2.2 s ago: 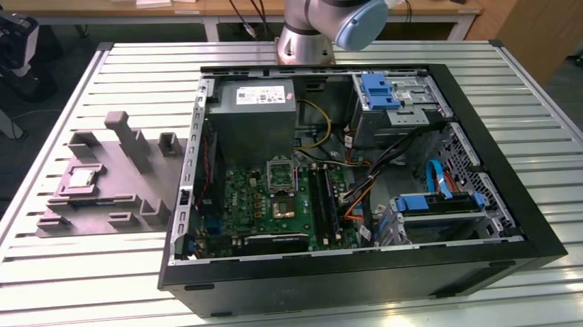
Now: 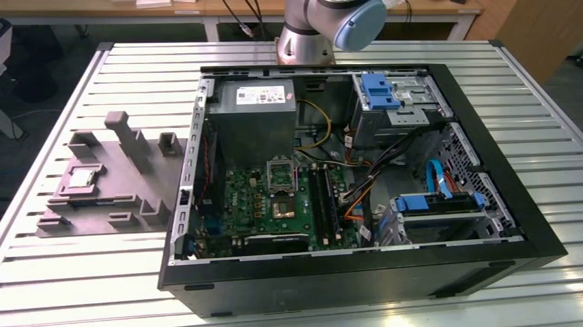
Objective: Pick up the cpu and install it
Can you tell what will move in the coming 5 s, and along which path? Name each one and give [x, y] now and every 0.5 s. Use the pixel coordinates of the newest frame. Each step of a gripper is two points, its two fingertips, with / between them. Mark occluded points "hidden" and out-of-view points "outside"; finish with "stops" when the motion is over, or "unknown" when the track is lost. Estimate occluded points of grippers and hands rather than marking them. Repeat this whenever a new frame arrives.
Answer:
gripper: [9, 99]/[9, 99] [9, 99]/[8, 99] [14, 99]/[3, 100] [20, 99]/outside [23, 98]/outside [24, 98]/outside [25, 99]/outside [25, 100]/outside [27, 101]/outside stops

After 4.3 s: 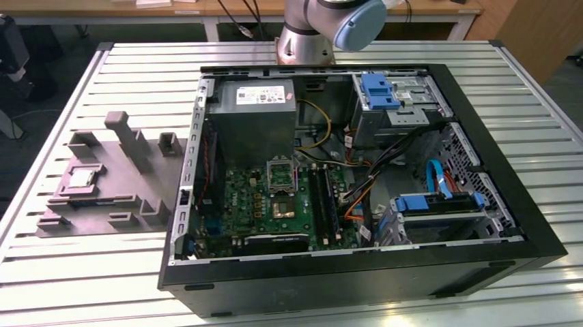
gripper: [27, 102]/outside [28, 103]/outside [29, 104]/outside [30, 105]/outside [31, 106]/outside [32, 107]/outside [32, 108]/[0, 110] [33, 109]/[1, 111] [35, 111]/[3, 113] stops

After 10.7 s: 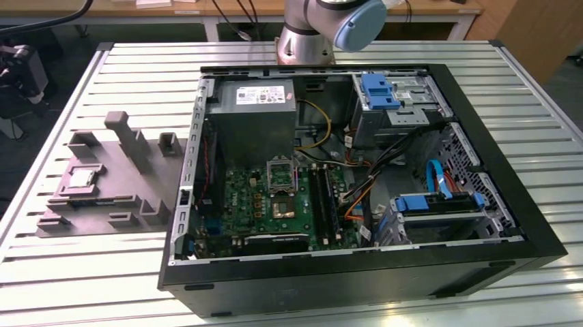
gripper: [45, 122]/[14, 124] [46, 122]/[15, 125] [46, 123]/[16, 125] [47, 124]/[16, 126] [50, 127]/[19, 129] [52, 130]/[23, 132] [53, 130]/[23, 133] stops

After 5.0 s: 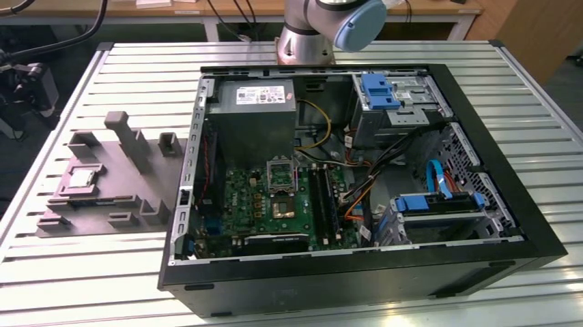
gripper: [55, 134]/[26, 136] [57, 136]/[27, 138] [58, 141]/[29, 143] [59, 142]/[30, 144] [59, 143]/[30, 145] [60, 143]/[31, 145] [62, 145]/[33, 147] [66, 149]/[37, 151] [67, 151]/[39, 153] [69, 152]/[40, 155] [75, 154]/[39, 158]

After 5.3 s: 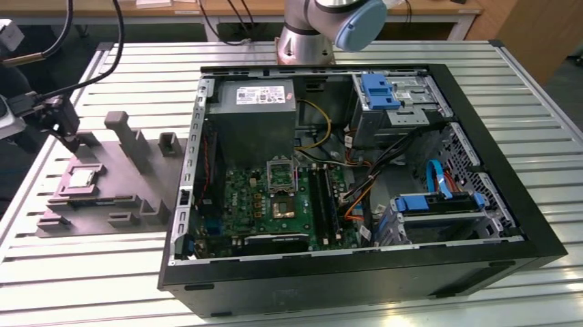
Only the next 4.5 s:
gripper: [77, 157]/[41, 160] [80, 160]/[44, 163] [82, 162]/[47, 165] [84, 165]/[50, 168] [87, 168]/[53, 171] [90, 171]/[56, 174] [92, 174]/[59, 177] [95, 177]/[62, 180] [97, 179]/[65, 182] [98, 180]/[66, 183]

